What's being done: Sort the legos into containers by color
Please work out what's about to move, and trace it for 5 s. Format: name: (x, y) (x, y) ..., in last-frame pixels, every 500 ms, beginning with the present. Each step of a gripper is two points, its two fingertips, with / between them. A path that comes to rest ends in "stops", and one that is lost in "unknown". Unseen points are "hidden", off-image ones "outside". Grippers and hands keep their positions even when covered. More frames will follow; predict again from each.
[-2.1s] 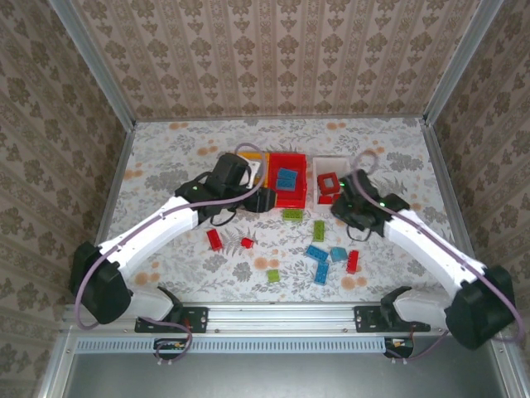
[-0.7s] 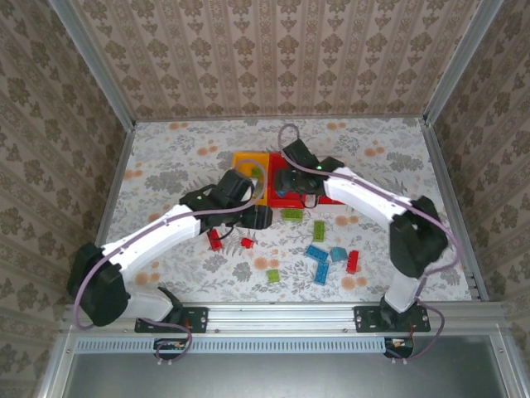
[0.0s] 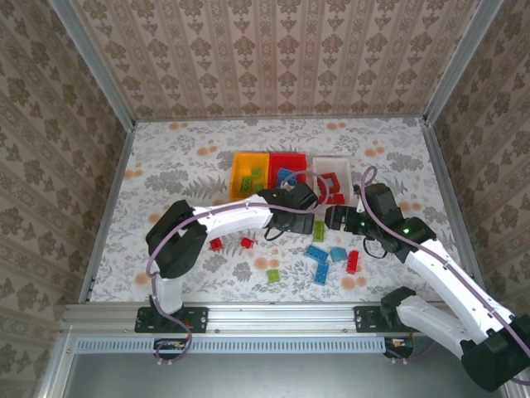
robot's left gripper: (276, 220)/(304, 225) (277, 214)/(304, 217) (281, 215)/(303, 217) (283, 216)/(300, 218) (260, 206)/(278, 207) (238, 169)/(255, 170) (241, 170)/(260, 172) (241, 172)/(260, 174) (267, 199)/(285, 206) (280, 211)/(296, 219) (283, 211)/(299, 219)
robot's right gripper: (329, 215)/(355, 218) (331, 217)/(356, 221) (332, 216)/(357, 221) (332, 216)/(357, 221) (322, 222)/(345, 221) (311, 216)/(334, 215) (312, 215)/(336, 215) (335, 225)/(357, 231) (354, 252)/(371, 261) (349, 251)/(364, 260) (352, 254)/(356, 256)

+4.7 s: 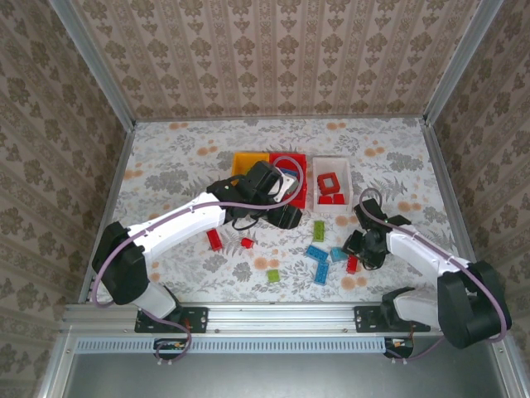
long red lego brick: (352, 261) (355, 245) hidden hidden hidden (342, 183) (342, 183) (342, 183) (342, 183) hidden (342, 183)
long green lego brick: (319, 231) (319, 231) (319, 231) (319, 231) (319, 231) (319, 231) (319, 231) (311, 229) (288, 218) (256, 193) (250, 188)
robot's left gripper: (281, 210)/(297, 219) (286, 208)/(301, 216) (302, 186)/(319, 194) (283, 191)/(300, 199) (261, 216)/(279, 224) (294, 224)/(312, 233) (305, 227)/(325, 234) (311, 230)/(320, 234) (274, 206)/(283, 208) (244, 183)/(254, 183) (240, 186)/(254, 186)
robot's right gripper: (348, 252)/(361, 260) (354, 238)/(360, 240) (341, 181)/(346, 182) (333, 170)/(345, 171) (326, 176)/(340, 176) (334, 223)/(353, 226) (346, 232)/(366, 235) (348, 235)/(367, 238) (329, 235)/(346, 234) (295, 219)/(312, 216) (274, 234)/(290, 226)

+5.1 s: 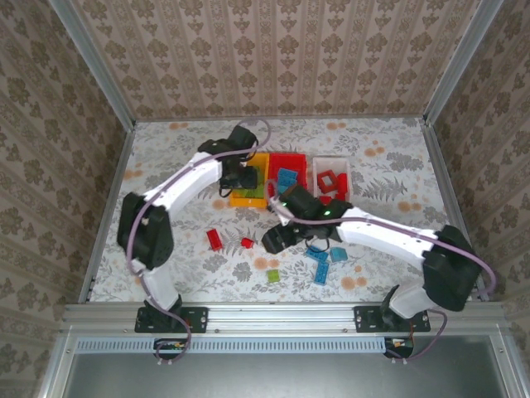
small red lego piece: (247, 243) hidden hidden hidden hidden hidden hidden hidden (334, 195) stops
robot's left gripper: (236, 184)/(250, 185) (194, 211)/(207, 207) (186, 229)/(199, 224) (213, 226)/(225, 222) (271, 199)/(284, 200) (290, 205)/(304, 210) (316, 230)/(328, 247) (331, 248)/(340, 271) (332, 250)/(339, 267) (328, 245)/(333, 253) (278, 185)/(286, 188)
robot's right gripper: (266, 244)/(282, 234) (243, 253)/(258, 238) (244, 248)/(252, 240) (257, 237)/(262, 233) (328, 204)/(335, 204) (331, 198)/(341, 200) (342, 190)/(361, 195) (378, 207)/(398, 220) (374, 214)/(394, 227) (373, 214)/(391, 226) (346, 215)/(365, 221)

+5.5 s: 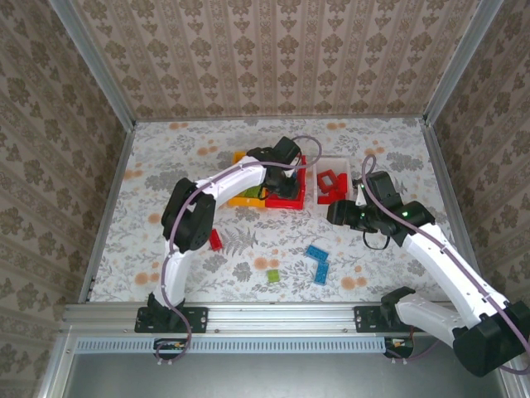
red rectangular lego brick: (214, 240) (214, 240) (214, 240) (214, 240) hidden hidden hidden hidden hidden (323, 187) (323, 187)
robot's left gripper: (281, 191)/(292, 194) (280, 181)/(292, 184) (205, 196)/(216, 193) (166, 241)/(178, 236) (163, 249)/(175, 245) (194, 238)/(205, 235) (272, 199)/(283, 201) (295, 203)/(307, 208) (279, 225)/(295, 235) (262, 272)/(285, 286) (264, 275)/(284, 285)
robot's right gripper: (331, 214)/(350, 218) (307, 224)/(326, 223) (243, 249)/(260, 239) (211, 251)/(230, 240) (214, 243)/(223, 239) (246, 234)/(255, 230) (323, 190)/(332, 191) (320, 188)/(334, 190) (322, 180)/(340, 183) (310, 226)/(329, 225) (313, 233)/(332, 233)

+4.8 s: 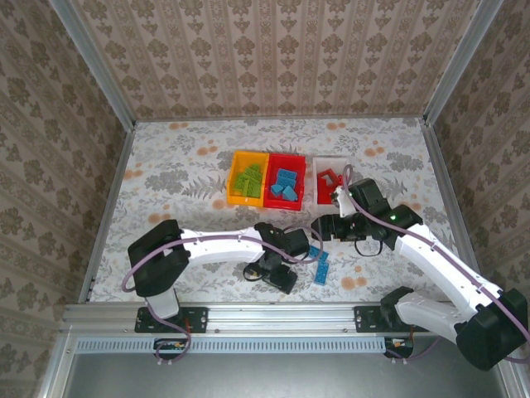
long blue lego brick: (316, 253) (316, 253) (316, 253) (316, 253) (316, 253) (316, 253) (317, 253) (317, 253) (319, 250) (302, 198) (290, 179)
robot's left gripper: (260, 275)/(283, 287) (268, 276)/(283, 283) (267, 263)/(278, 268) (238, 202)/(249, 203) (238, 185)/(248, 185) (238, 186)/(254, 186) (244, 206)/(260, 207) (248, 229)/(264, 231) (255, 227)/(270, 228) (252, 202)/(268, 201) (252, 202)/(268, 201)
robot's right gripper: (312, 232)/(331, 232) (314, 234)/(333, 234) (317, 235)/(336, 236) (294, 234)/(310, 231) (282, 224)/(298, 221) (285, 223)/(302, 220) (304, 248)/(324, 241) (306, 257)/(324, 247) (313, 253)/(321, 248) (299, 192)/(308, 190) (287, 171)/(295, 170)

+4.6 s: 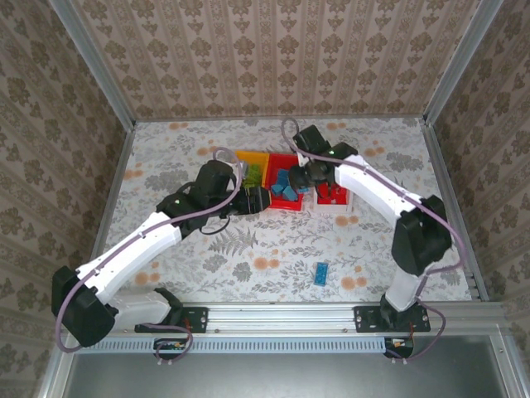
long blue lego brick: (298, 185) (287, 177) (289, 178) stops
long blue lego brick: (321, 274) (321, 274) (321, 274) (321, 274) (321, 274) (316, 270) (302, 241) (293, 212) (284, 183) (283, 177) (283, 177)
robot's left gripper: (252, 200)/(268, 198) (252, 204)/(269, 204) (267, 217)/(285, 225) (300, 246)/(319, 255) (309, 270)/(331, 279) (310, 272)/(320, 277) (298, 244)/(306, 247) (277, 166)/(285, 166) (274, 176)/(286, 176) (262, 165)/(286, 165) (153, 188)/(184, 173)
robot's right gripper: (295, 182)/(304, 180) (286, 171)/(295, 170) (289, 169)/(303, 169) (336, 194)/(355, 199) (365, 218)/(385, 230) (365, 223)/(385, 236) (358, 222)/(378, 231) (320, 199)/(339, 202) (315, 197)/(335, 200) (315, 192)/(342, 197) (366, 174)/(399, 182)

